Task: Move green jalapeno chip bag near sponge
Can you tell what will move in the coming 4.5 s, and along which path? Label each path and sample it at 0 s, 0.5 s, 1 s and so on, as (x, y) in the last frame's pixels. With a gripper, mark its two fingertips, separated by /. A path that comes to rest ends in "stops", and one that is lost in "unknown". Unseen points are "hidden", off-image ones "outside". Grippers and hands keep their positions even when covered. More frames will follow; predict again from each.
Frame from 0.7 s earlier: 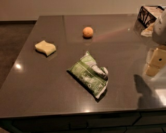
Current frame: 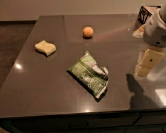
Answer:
green jalapeno chip bag: (89, 75) (89, 75) (89, 75) (89, 75) (88, 75) (88, 76) (83, 71) (78, 62) (72, 54) (65, 50)
robot gripper: (139, 78)/(136, 72) (121, 82)/(120, 74) (103, 86)/(103, 76) (90, 87)/(92, 77) (88, 83)/(90, 76) (86, 79)/(88, 74) (81, 71)/(82, 68) (74, 61)/(76, 59) (67, 51)/(69, 49) (61, 48)/(63, 46)

